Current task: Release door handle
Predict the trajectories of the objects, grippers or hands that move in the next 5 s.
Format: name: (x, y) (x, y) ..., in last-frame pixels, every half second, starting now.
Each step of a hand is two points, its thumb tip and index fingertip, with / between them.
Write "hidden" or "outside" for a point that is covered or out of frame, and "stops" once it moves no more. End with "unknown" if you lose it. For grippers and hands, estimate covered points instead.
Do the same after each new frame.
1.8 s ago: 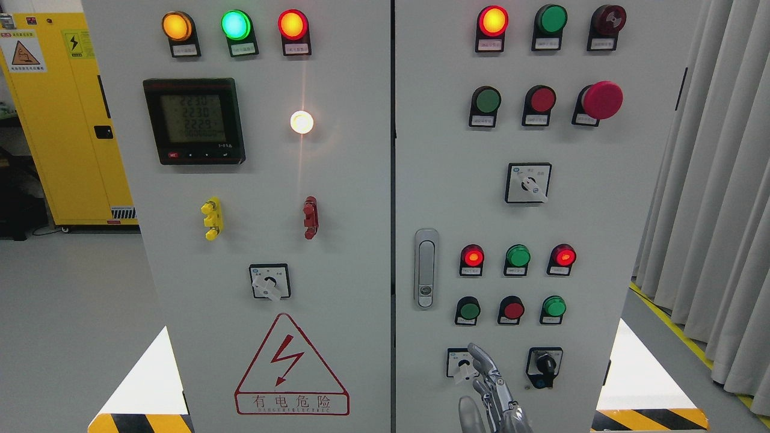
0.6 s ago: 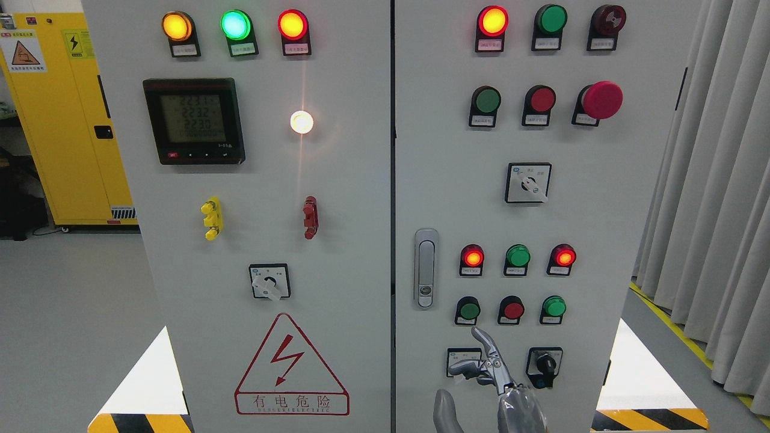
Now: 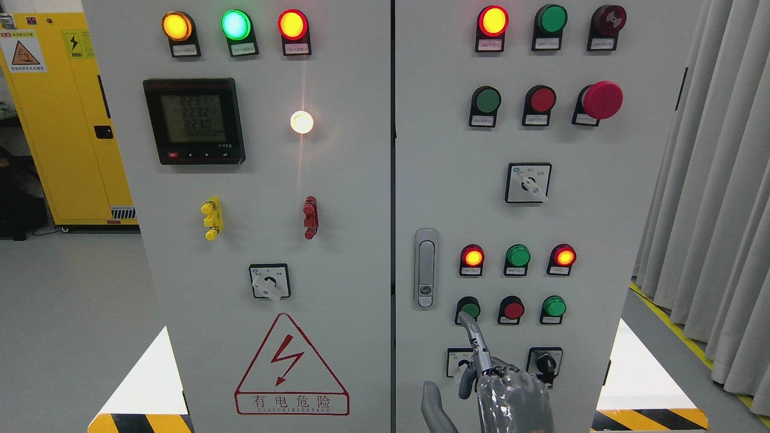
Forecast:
grey five-fingered robot hand: (428, 384)/(462, 313) (421, 364)/(447, 297) (417, 355)/(439, 291) (414, 354)/(435, 291) (412, 353)/(432, 290) (409, 351)/(429, 289) stops

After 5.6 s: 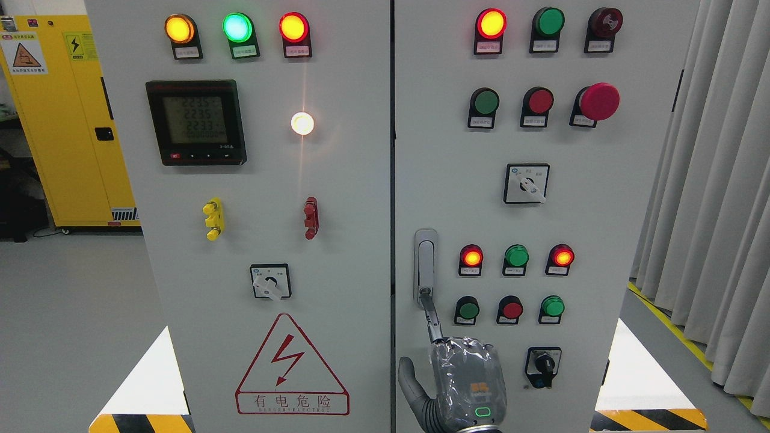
grey five-fingered robot hand: (404, 358)/(423, 291) (403, 361)/(422, 296) (403, 362)/(422, 298) (405, 358)/(425, 296) (412, 358)/(425, 323) (410, 344)/(430, 319) (406, 327)/(437, 306) (405, 312)/(444, 292) (408, 299)/(447, 281) (412, 289)/(449, 273) (415, 286)/(451, 272)

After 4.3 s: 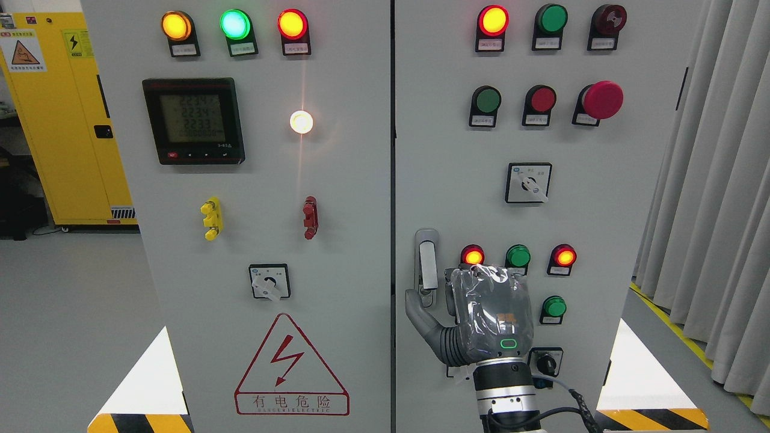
silver door handle lever: (428, 265) (428, 265) (429, 265) (430, 265) (431, 264) (433, 263) (435, 262) (437, 261) (438, 258) stops
grey five-fingered robot hand: (410, 291)/(449, 274) (414, 287)/(450, 272) (416, 286)/(453, 271) (418, 286)/(456, 271) (423, 283)/(457, 272) (425, 281)/(458, 272) (428, 279)/(460, 270) (431, 277)/(462, 268) (435, 274)/(465, 266) (438, 271)/(468, 263) (440, 269)/(470, 262)

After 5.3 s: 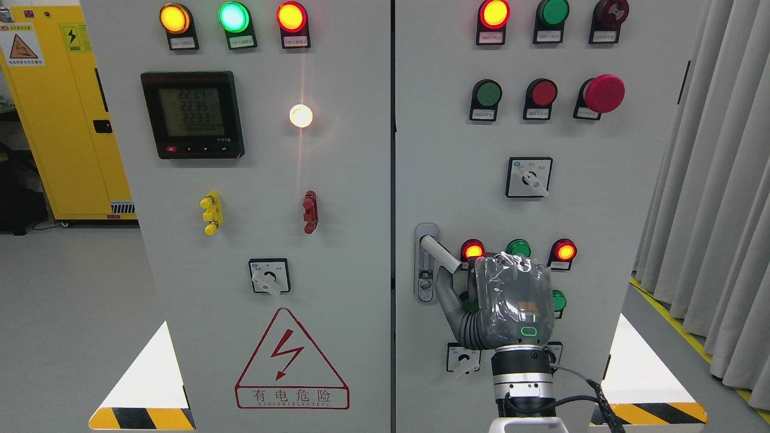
grey five-fingered robot hand: (442, 268)/(472, 261) (444, 267)/(474, 260) (445, 265)/(475, 258) (446, 263)/(477, 257) (446, 261)/(478, 254) (446, 258)/(479, 251) (446, 257)/(479, 250) (446, 260)/(480, 253) (449, 284)/(484, 277) (474, 319)/(502, 318) (498, 320)/(528, 284)

